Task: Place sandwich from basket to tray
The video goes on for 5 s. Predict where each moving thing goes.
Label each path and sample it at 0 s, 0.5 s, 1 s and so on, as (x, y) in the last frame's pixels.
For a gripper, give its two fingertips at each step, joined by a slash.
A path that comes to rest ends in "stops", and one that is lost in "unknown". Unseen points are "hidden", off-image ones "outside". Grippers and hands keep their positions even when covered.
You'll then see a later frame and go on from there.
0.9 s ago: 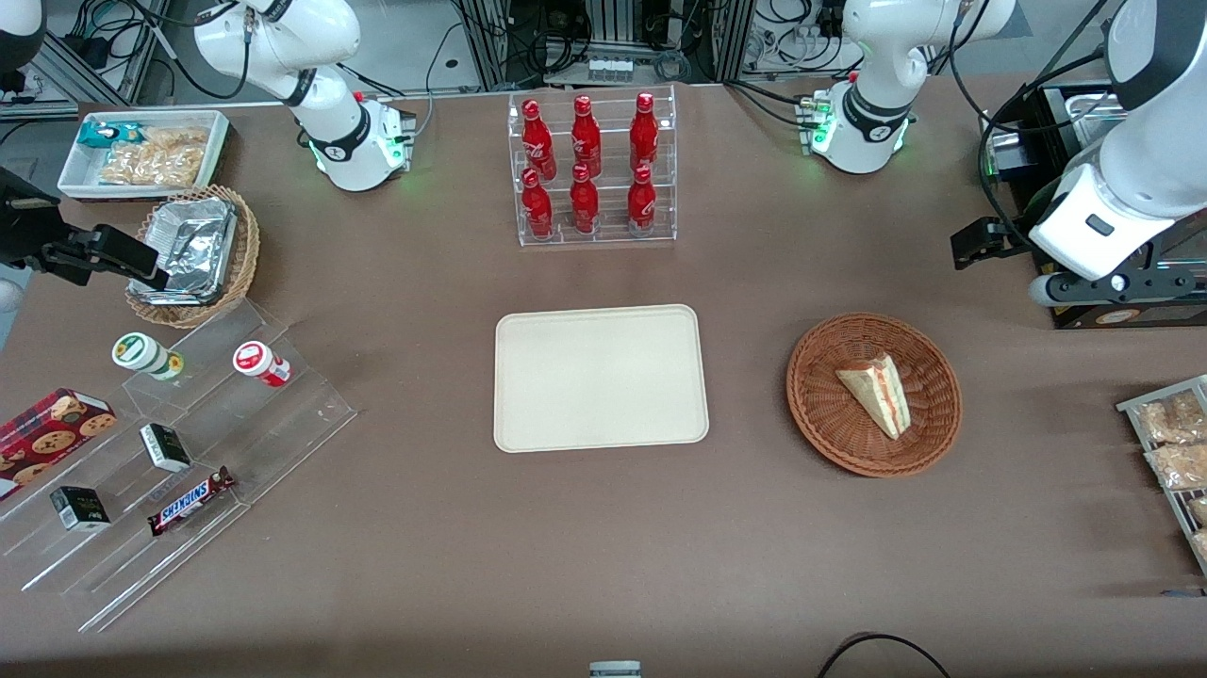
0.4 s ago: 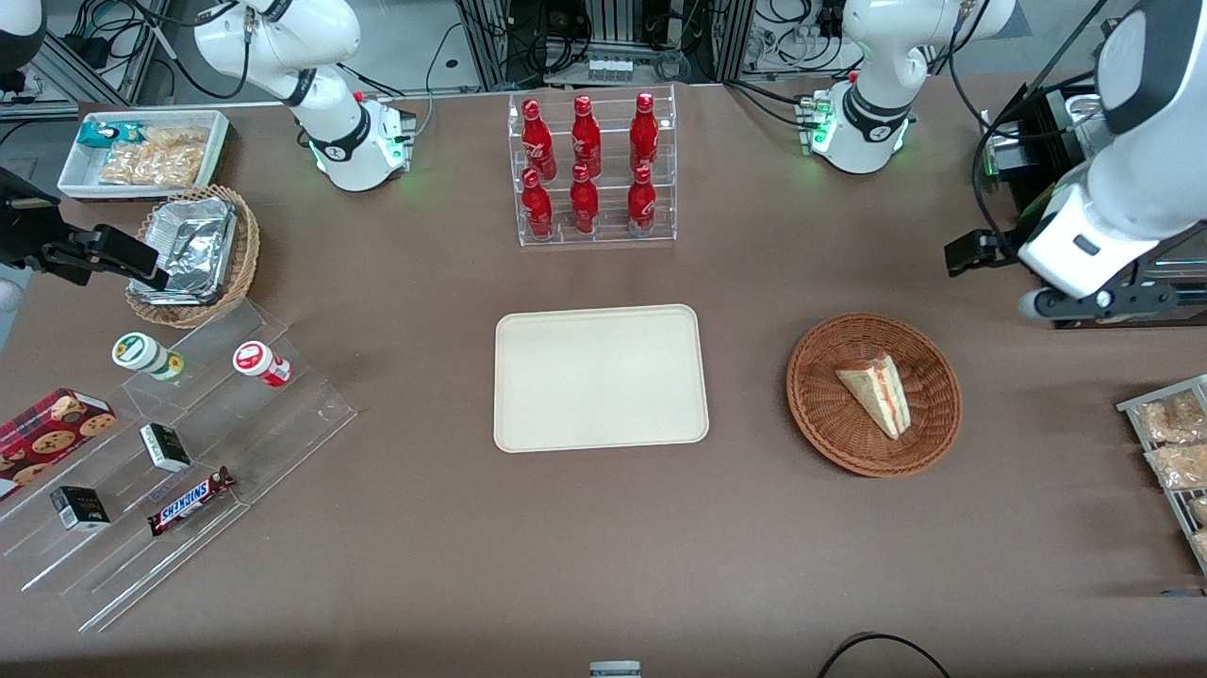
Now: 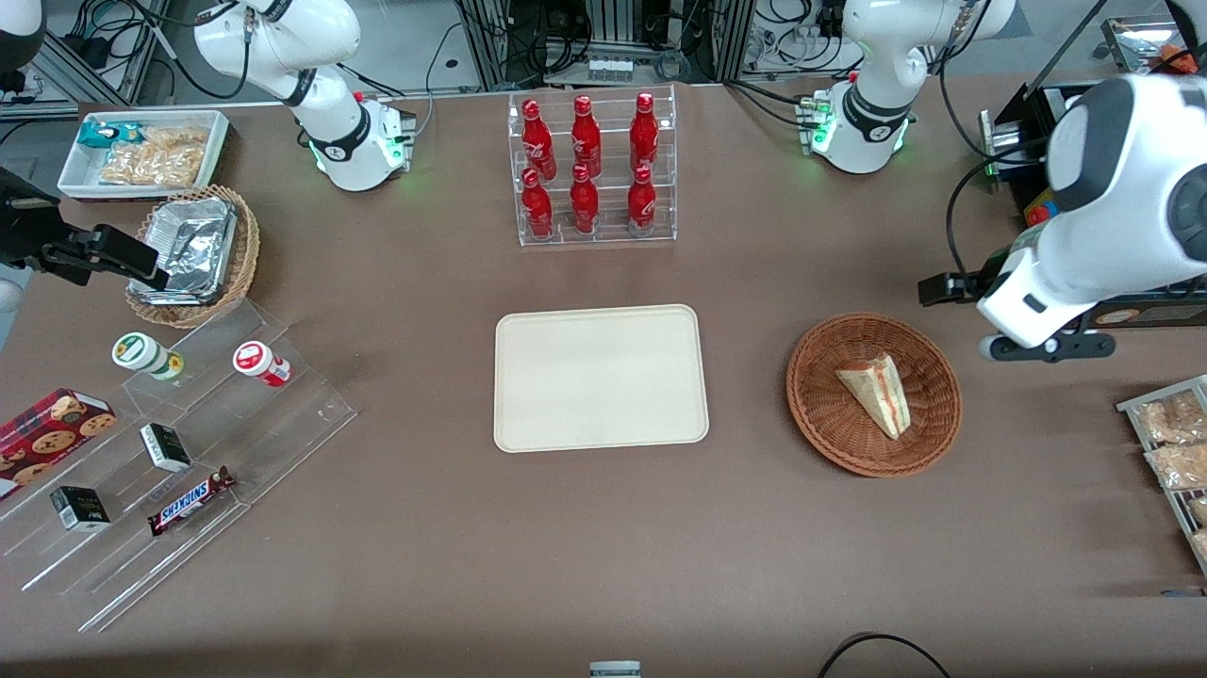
wedge sandwich: (877, 394) (877, 394) (877, 394) (877, 394) (877, 394) (877, 394) (877, 394) (870, 381) (814, 378) (711, 377) (630, 373)
gripper: (928, 299)/(995, 295) (900, 328)/(961, 325) (880, 347)/(935, 343) (877, 368)/(924, 347) (874, 382)/(910, 350) (858, 393)/(890, 360) (861, 387)/(879, 370) (878, 362)/(885, 358) (813, 359)/(821, 357) (704, 359)/(712, 358) (611, 348)/(619, 345)

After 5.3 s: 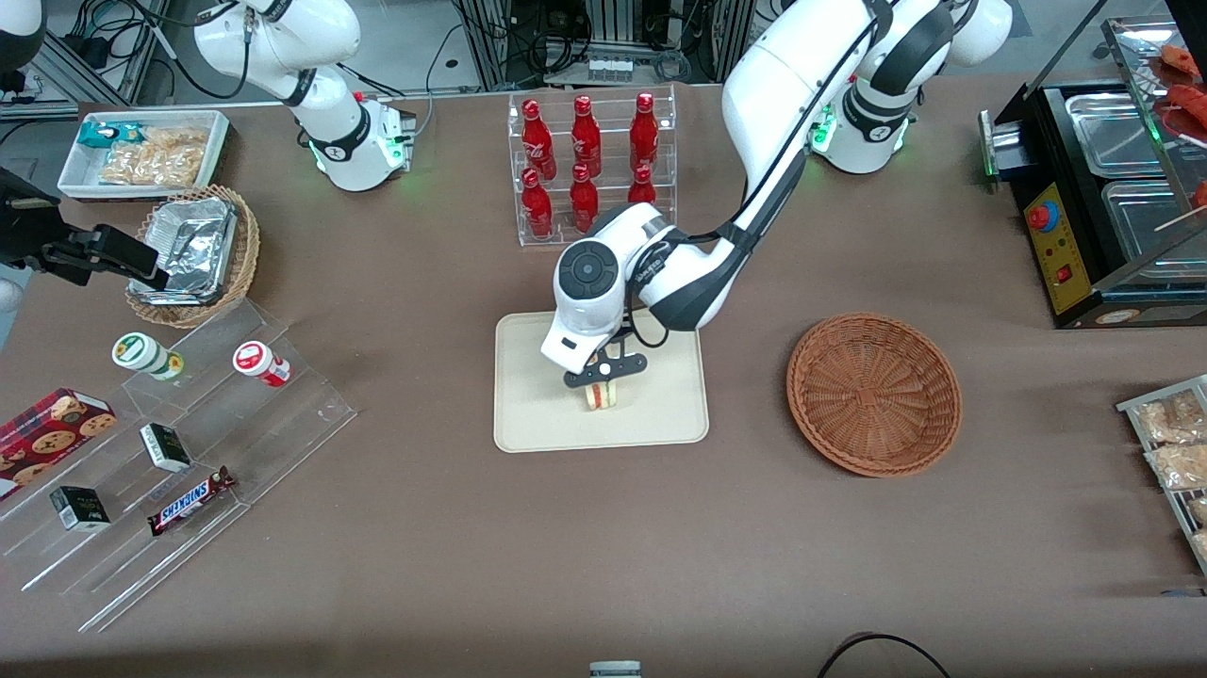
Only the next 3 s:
gripper: (592, 349)/(599, 347) (590, 349)/(598, 348) (589, 353)/(601, 351) (565, 353)/(612, 344) (597, 330)/(655, 316) (686, 360)/(744, 343) (801, 356)/(865, 343)

